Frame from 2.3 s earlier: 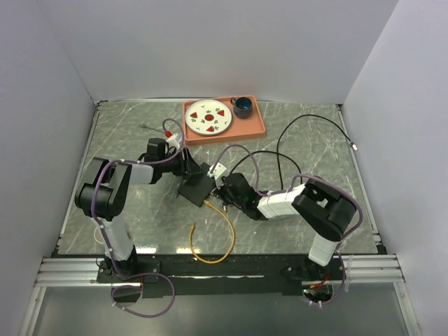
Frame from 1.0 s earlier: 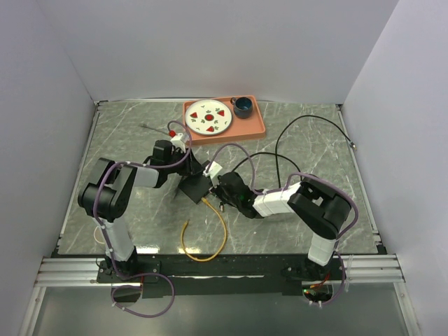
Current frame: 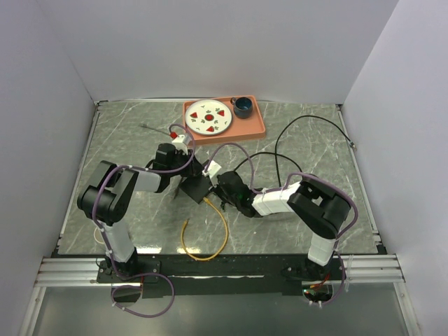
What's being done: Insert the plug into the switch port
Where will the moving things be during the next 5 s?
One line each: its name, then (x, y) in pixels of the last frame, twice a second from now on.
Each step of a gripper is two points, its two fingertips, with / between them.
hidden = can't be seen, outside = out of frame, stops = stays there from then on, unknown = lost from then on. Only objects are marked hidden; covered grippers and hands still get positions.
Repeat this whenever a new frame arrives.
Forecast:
grey cable with plugs: (173, 154) (173, 154) (173, 154) (173, 154) (173, 154) (173, 154) (172, 153) (173, 137) (227, 105) (268, 155) (262, 187)
robot's left gripper: (202, 169)/(206, 170) (202, 170)/(210, 171) (199, 176)/(210, 176) (188, 167)/(203, 166) (172, 182)/(186, 180) (167, 189)/(177, 187) (172, 192)/(177, 192) (173, 178)/(173, 178) (244, 116)/(244, 116) (236, 187)/(236, 187) (229, 198)/(229, 198)
robot's right gripper: (219, 187)/(219, 186) (219, 188)/(220, 187) (216, 194)/(220, 189) (213, 193)/(223, 183) (213, 190)/(224, 178) (213, 189)/(225, 177) (211, 186)/(224, 174) (214, 183)/(228, 170) (239, 168)/(260, 148) (240, 182)/(257, 156) (232, 198)/(243, 171)

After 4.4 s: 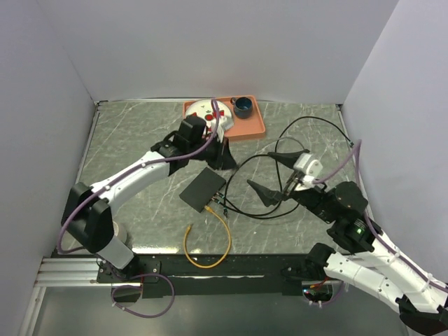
grey cable with plugs: (270, 147) (264, 179) (264, 195) (266, 193) (265, 188) (265, 186) (265, 185) (265, 185) (268, 180) stops
robot's left gripper: (238, 167)/(238, 167) (231, 199)/(231, 199) (227, 200)/(227, 200) (227, 198)/(227, 198) (225, 193)/(225, 194) (224, 188)/(224, 188) (224, 182)/(225, 183) (215, 168)/(220, 173) (216, 175)/(220, 178) (226, 179)/(226, 179) (227, 178)/(227, 178)
robot's right gripper: (246, 178)/(265, 152) (233, 195)/(244, 169) (228, 211)/(233, 183) (226, 208)/(227, 195) (224, 199)/(225, 192) (224, 196)/(225, 188) (225, 189)/(225, 189) (228, 189)/(228, 189) (231, 180)/(231, 180) (232, 181)/(232, 181) (232, 184)/(240, 169)

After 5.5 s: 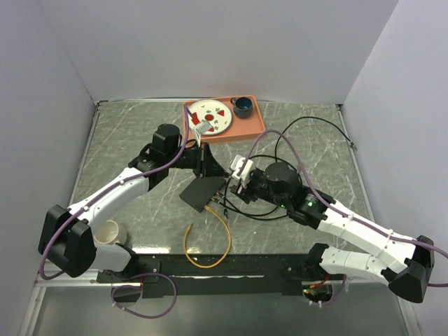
grey cable with plugs: (270, 182) (269, 183) (269, 183) (269, 183) (269, 183) (270, 185) (269, 192) (268, 197) stops
robot's left gripper: (228, 175)/(228, 175) (228, 176)/(228, 177) (228, 178)/(228, 178) (227, 177)/(228, 178) (217, 170)/(227, 173) (196, 162)/(212, 162) (192, 164)/(209, 164) (190, 172)/(207, 171) (190, 174)/(208, 173) (192, 176)/(209, 175) (192, 172)/(209, 171)
robot's right gripper: (229, 187)/(236, 174) (230, 185)/(236, 174) (231, 182)/(235, 175) (233, 179)/(233, 179) (232, 178)/(232, 178) (229, 181)/(229, 181) (232, 178)/(232, 178) (227, 187)/(227, 187) stops

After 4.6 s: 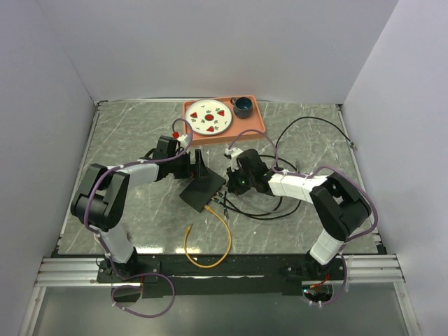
grey cable with plugs: (267, 198) (267, 198) (265, 196) (266, 195) (266, 195) (266, 195) (265, 195) (264, 194) (264, 190) (263, 185) (261, 179)
robot's left gripper: (193, 176)/(209, 175) (190, 167)/(207, 167) (201, 164)/(213, 169) (192, 166)/(206, 168) (184, 168)/(199, 168) (190, 169)/(202, 171) (206, 169)/(211, 178) (212, 173)/(215, 179) (216, 178)/(216, 178) (218, 164)/(218, 164) (215, 164)/(215, 164)
robot's right gripper: (229, 190)/(229, 190) (229, 186)/(229, 186) (226, 179)/(226, 179) (214, 201)/(220, 194) (221, 199)/(221, 198) (222, 189)/(222, 189) (219, 187)/(219, 187) (219, 188)/(219, 188) (219, 184)/(219, 184) (218, 185)/(229, 171) (220, 178)/(234, 165)

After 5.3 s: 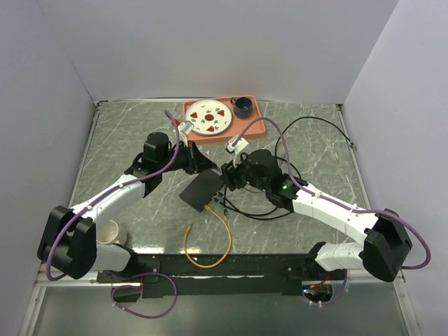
grey cable with plugs: (260, 179) (259, 179) (259, 181) (261, 184) (263, 188) (266, 191) (267, 192) stops
robot's left gripper: (215, 165)/(216, 165) (216, 166)/(216, 166) (208, 163)/(221, 165) (190, 160)/(208, 160) (184, 167)/(203, 166) (185, 171)/(202, 169) (190, 171)/(206, 170) (194, 177)/(209, 175) stops
robot's right gripper: (220, 177)/(231, 167) (215, 173)/(222, 166) (219, 170)/(219, 170) (221, 170)/(221, 170) (226, 175)/(226, 175) (227, 187)/(227, 187) (228, 195)/(228, 195) stops

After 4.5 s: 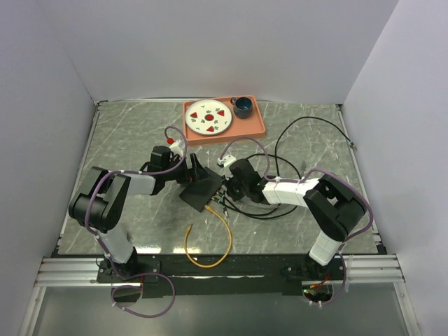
yellow cable: (211, 243) (211, 243) (211, 243) (211, 243) (211, 242) (211, 242) (211, 242) (213, 242) (218, 243) (224, 241) (226, 238)
long black cable: (281, 169) (281, 169) (281, 169) (281, 170) (281, 170) (281, 170) (281, 171) (282, 171) (283, 170) (283, 164) (280, 159)
robot's left gripper: (196, 177)/(210, 176) (197, 177)/(211, 175) (198, 176)/(211, 175) (200, 175)/(210, 175) (202, 175)/(208, 175) (203, 175)/(209, 175) (205, 175)/(210, 175) (208, 174)/(213, 175) (210, 176)/(215, 177) (203, 177)/(215, 178) (193, 179)/(209, 178)
robot's right gripper: (229, 192)/(229, 192) (228, 193)/(228, 193) (227, 193)/(227, 193) (228, 193)/(228, 193) (229, 193)/(229, 193) (229, 192)/(229, 192) (230, 191)/(230, 191) (232, 191)/(232, 191) (234, 190)/(234, 190) (232, 187)/(232, 187) (219, 180)/(224, 174)

